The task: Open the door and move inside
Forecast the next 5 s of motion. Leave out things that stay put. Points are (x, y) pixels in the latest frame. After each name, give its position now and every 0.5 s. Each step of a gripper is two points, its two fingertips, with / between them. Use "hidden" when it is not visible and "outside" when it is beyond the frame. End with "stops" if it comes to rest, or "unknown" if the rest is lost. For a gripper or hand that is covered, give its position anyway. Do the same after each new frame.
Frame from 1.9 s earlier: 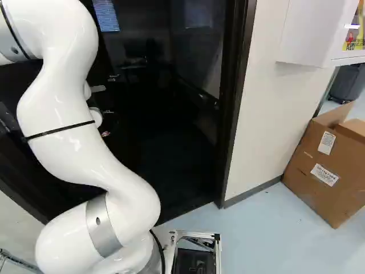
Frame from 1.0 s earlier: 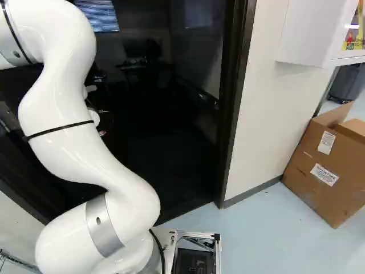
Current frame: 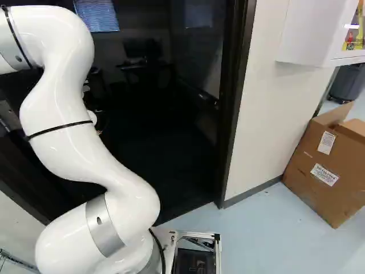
black robot gripper: (83, 94)/(100, 95) (82, 94)/(99, 95) (82, 94)/(98, 95) (82, 94)/(98, 95) (84, 94)/(101, 95) (90, 93)/(107, 94) (98, 93)/(115, 94) (106, 93)/(123, 94) (117, 94)/(136, 95) (135, 99)/(156, 100) (148, 108)/(171, 109)

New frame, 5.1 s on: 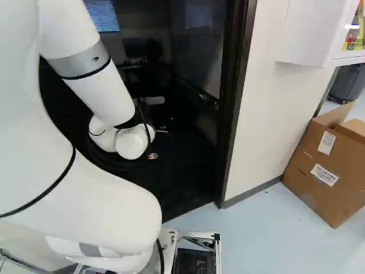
dark door with metal handle: (55, 100) (55, 100) (55, 100) (55, 100) (54, 103) (52, 107) (50, 112) (51, 119) (53, 127) (55, 134) (57, 140)
black robot gripper: (151, 110)/(173, 111) (154, 115)/(177, 116) (157, 119)/(181, 121) stops

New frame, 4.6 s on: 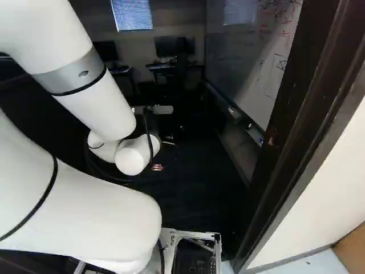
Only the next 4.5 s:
dark door with metal handle: (55, 136) (58, 141) (61, 146) (58, 153) (51, 161) (43, 171) (33, 188) (22, 211) (17, 225) (13, 240)

